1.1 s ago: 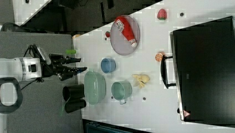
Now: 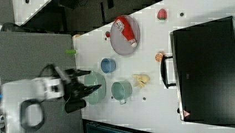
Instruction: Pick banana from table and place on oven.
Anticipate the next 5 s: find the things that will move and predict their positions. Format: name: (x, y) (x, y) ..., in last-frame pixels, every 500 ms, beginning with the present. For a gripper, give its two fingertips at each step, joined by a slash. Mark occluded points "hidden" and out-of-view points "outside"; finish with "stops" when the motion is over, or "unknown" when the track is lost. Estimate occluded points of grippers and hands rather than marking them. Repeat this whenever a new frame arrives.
peeled plush banana: (141, 80) (141, 80) (141, 79) (140, 76) (140, 73) (119, 74) (100, 73) (101, 69) (179, 79) (206, 84) (207, 78)
black robot gripper: (91, 72)/(102, 85) (113, 72)/(123, 84) (128, 73)/(136, 82) (131, 74)/(136, 80) (134, 74)/(137, 78) (113, 74)/(117, 78) (95, 72)/(99, 77) (95, 69)/(99, 75) (170, 77)/(174, 83) (192, 82)/(197, 90) (165, 67)/(177, 80)

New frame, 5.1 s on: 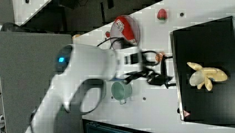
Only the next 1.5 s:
black robot gripper: (159, 63)/(173, 78) (99, 64)/(111, 80) (77, 70)/(88, 87) (71, 79)/(79, 96)

